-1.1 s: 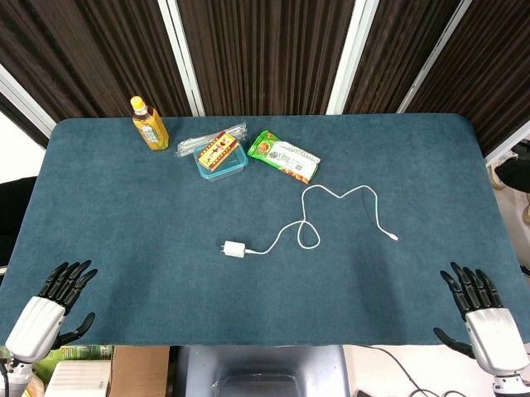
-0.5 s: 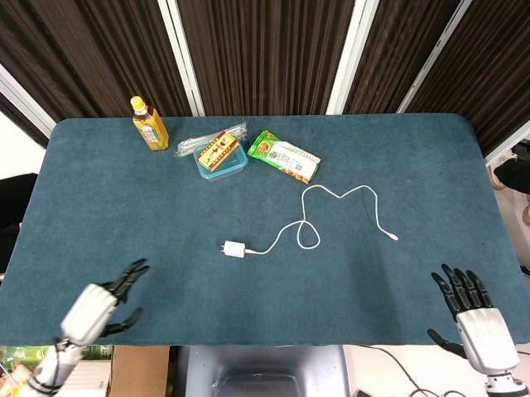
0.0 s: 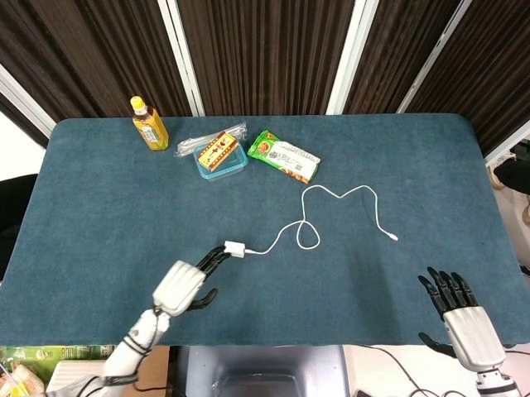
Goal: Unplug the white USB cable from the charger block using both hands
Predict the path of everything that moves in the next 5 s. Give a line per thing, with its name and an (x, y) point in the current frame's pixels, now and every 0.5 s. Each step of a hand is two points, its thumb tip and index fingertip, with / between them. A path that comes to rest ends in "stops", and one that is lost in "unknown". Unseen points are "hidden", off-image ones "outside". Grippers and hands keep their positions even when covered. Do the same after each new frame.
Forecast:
white USB cable: (321, 219) (321, 219) (321, 219) (321, 219) (325, 220) (323, 223) (318, 227) stops
left robot hand: (216, 289)/(230, 254) (241, 265)/(253, 232) (237, 260)/(246, 235) (234, 258)/(241, 237) (244, 258)/(248, 239) (241, 259)/(245, 241) (230, 260)/(234, 241) (231, 262)/(236, 244) (234, 265)/(238, 246) stops
right robot hand: (420, 333)/(418, 276) (422, 332)/(421, 275) (423, 332)/(422, 275) (422, 334)/(421, 277) (393, 331)/(385, 274) (330, 308)/(323, 261) (258, 275)/(258, 243) (244, 268)/(244, 249) (248, 263)/(249, 251) (247, 264)/(248, 252) (246, 264)/(247, 255)

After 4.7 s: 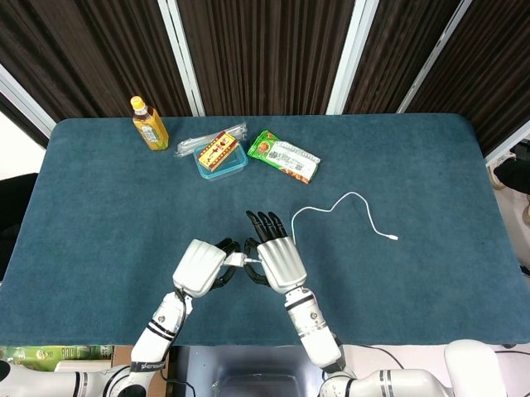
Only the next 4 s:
white charger block: (234, 259) (234, 260) (234, 260) (233, 259) (230, 257) (216, 247) stops
white USB cable: (319, 231) (319, 231) (319, 230) (320, 228) (322, 226) (330, 219) (328, 223) stops
left robot hand: (234, 266)/(239, 248) (234, 267)/(239, 249) (234, 267)/(239, 249) (233, 267)/(239, 248) (230, 264)/(235, 246) (217, 255)/(221, 237) (217, 255)/(227, 229) (201, 254)/(212, 221) (122, 293)/(127, 252)
right robot hand: (246, 265)/(247, 254) (246, 264)/(248, 256) (248, 263)/(249, 256) (253, 258)/(256, 252) (267, 251)/(271, 245) (314, 234)/(318, 228) (313, 237)/(315, 205) (332, 257)/(327, 209) (407, 310)/(411, 255)

